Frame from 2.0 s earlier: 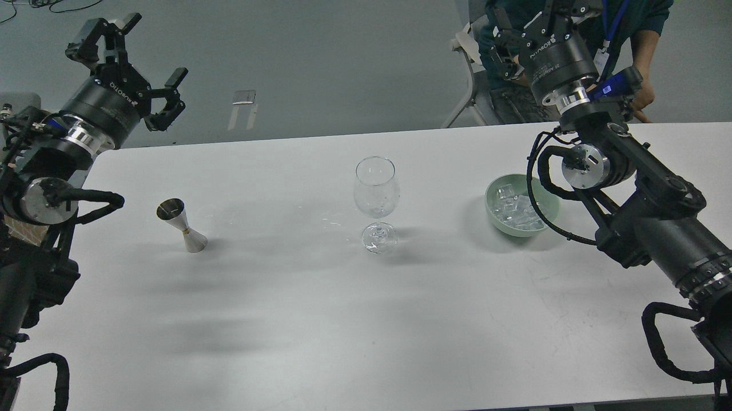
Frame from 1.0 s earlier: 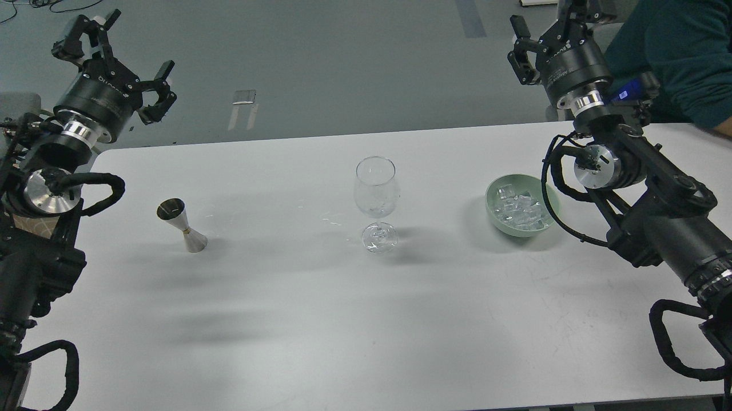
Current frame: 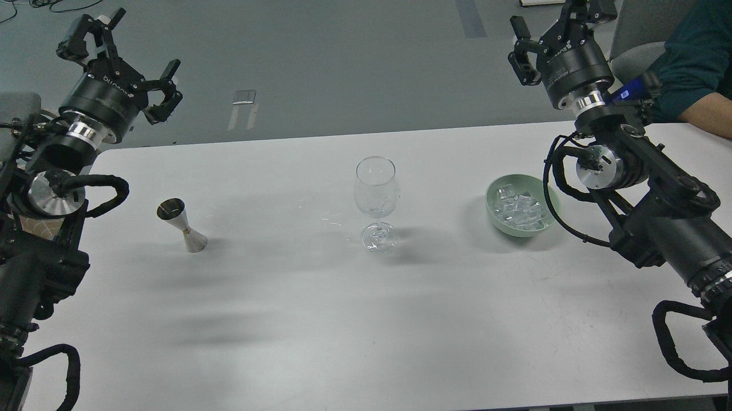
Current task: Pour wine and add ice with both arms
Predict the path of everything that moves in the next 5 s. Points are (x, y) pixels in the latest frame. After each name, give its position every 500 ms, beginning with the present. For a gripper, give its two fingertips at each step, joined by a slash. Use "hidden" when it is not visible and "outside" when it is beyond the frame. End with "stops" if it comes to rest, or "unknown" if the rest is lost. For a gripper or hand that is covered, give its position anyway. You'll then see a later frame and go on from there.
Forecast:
robot's left gripper: (122, 15)/(173, 61) (125, 11)/(176, 58) (128, 16)/(179, 65) (70, 116)/(133, 151) (89, 202)/(150, 224) (128, 235)/(182, 251) (158, 233)/(208, 247) (165, 224)/(213, 237) (163, 221)/(210, 232) (157, 217)/(199, 226) (160, 211)/(190, 218)
robot's right gripper: outside/(515, 20) outside/(513, 20) outside/(512, 18) outside/(519, 26) outside/(517, 35) outside/(517, 41) outside/(516, 46) (557, 3)/(517, 49) stops

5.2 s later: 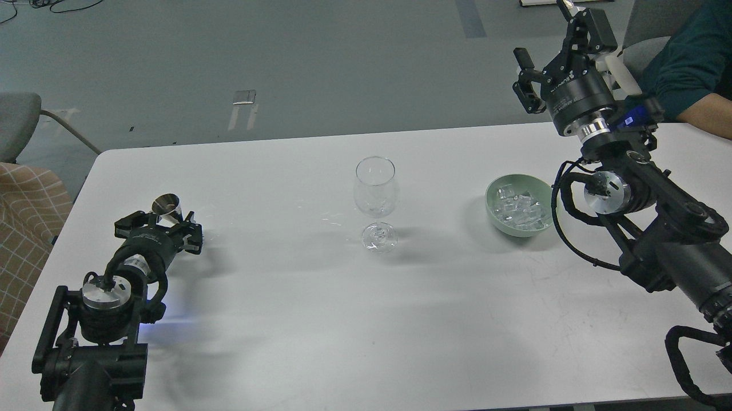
steel jigger: (174, 223) (173, 220) (177, 210) (180, 190) (199, 173) (244, 164) (269, 159) (289, 153) (305, 148) (321, 147) (328, 150)
robot's left gripper: (163, 210)/(188, 216) (169, 208)/(188, 212) (178, 207)/(179, 207) (180, 196)/(180, 196) (201, 166)/(201, 166) (246, 162)/(246, 162) (276, 158)/(276, 158) (289, 151)/(289, 151) (307, 148)/(307, 148) (324, 144)/(324, 144) (326, 146)/(326, 146)
robot's right gripper: (558, 6)/(518, 51) (558, 7)/(518, 53) (557, 10)/(518, 55) (556, 11)/(517, 56) (556, 15)/(516, 60) (555, 20)/(516, 65) (555, 22)/(516, 66) (554, 23)/(515, 67) (554, 25)/(516, 69) stops

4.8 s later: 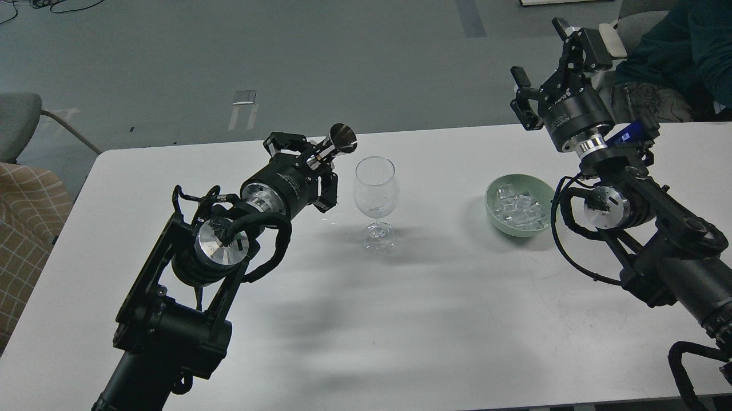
steel jigger: (327, 150) (332, 152) (339, 154) (342, 152) (341, 150) (340, 146) (338, 142) (343, 144) (348, 145) (341, 139) (323, 130)
robot's left gripper: (327, 147)/(327, 147) (330, 149)/(330, 149) (336, 152)/(336, 152) (339, 147)/(339, 147) (334, 143)/(334, 143) (335, 140)/(335, 140) (330, 134)/(330, 134) (342, 139)/(342, 139) (340, 134)/(340, 134) (339, 126)/(339, 126) (321, 116)/(321, 116)

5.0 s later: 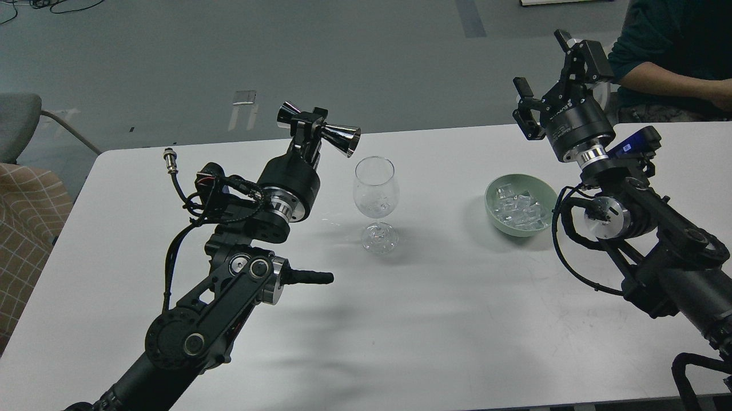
steel jigger: (321, 129) (322, 129) (241, 125) (200, 178) (202, 204) (203, 221) (200, 225) stops
robot's left gripper: (320, 115)/(320, 115) (319, 115)/(320, 115) (239, 118)/(243, 121) (197, 172)/(208, 176) (193, 199)/(211, 205) (193, 207)/(214, 214) (184, 208)/(221, 221) (171, 209)/(218, 224) (152, 222)/(200, 236) (104, 216)/(157, 235) (19, 122)/(73, 165)
robot's right gripper: (556, 38)/(518, 81) (557, 37)/(519, 80) (556, 40)/(519, 83) (554, 41)/(517, 84) (555, 41)/(518, 83) (556, 41)/(518, 84) (555, 42)/(517, 84) (554, 42)/(517, 84) (554, 45)/(517, 88) (556, 45)/(519, 88) (564, 43)/(551, 85)

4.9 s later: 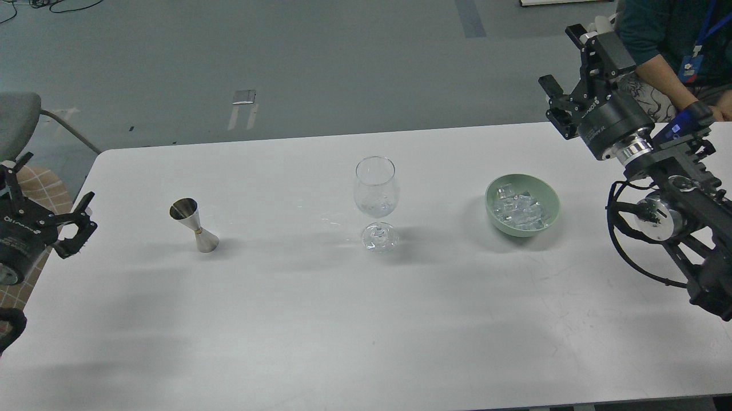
clear ice cube: (523, 202) (523, 202) (523, 202) (523, 202) (523, 202) (523, 202) (523, 202) (523, 196) (526, 161) (486, 125) (418, 133)
robot's left gripper: (28, 156)/(85, 193) (35, 29)/(90, 82) (56, 26)/(109, 79) (57, 24)/(111, 77) (59, 21)/(114, 74) (59, 20)/(114, 73) (59, 19)/(114, 72) (57, 17)/(113, 70) (56, 15)/(113, 69) stops
robot's right gripper: (568, 35)/(543, 80) (522, 148)/(550, 150) (530, 200)/(565, 188) (515, 202)/(542, 191) (515, 209)/(534, 198) (516, 210)/(536, 199) (513, 209)/(532, 199) (517, 207)/(520, 205) (521, 181)/(521, 181) (483, 131)/(483, 131) (408, 143)/(408, 143)

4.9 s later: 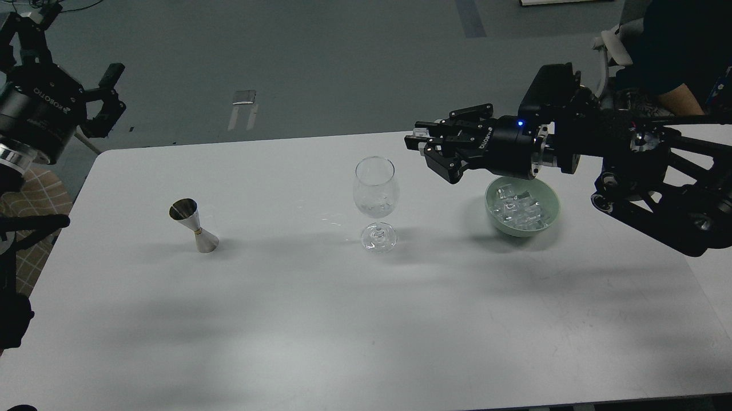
clear ice cube: (420, 134) (400, 131) (402, 134) (401, 138) (387, 148) (373, 158) (375, 183) (376, 205) stops
robot's left gripper: (58, 10)/(115, 64) (55, 3)/(113, 58) outside/(112, 49) outside/(112, 49) outside/(111, 48) outside/(111, 49) outside/(111, 49) outside/(109, 46) outside/(111, 22) (146, 9)/(181, 63) outside/(207, 52)
robot's right gripper: (413, 142)/(413, 142) (396, 140)/(396, 140) (385, 146)/(385, 146) (400, 146)/(400, 146) (380, 163)/(381, 163) (372, 169)/(374, 166) (368, 182)/(380, 161) (368, 163)/(393, 125) (372, 19)/(407, 6) outside outside/(471, 3)

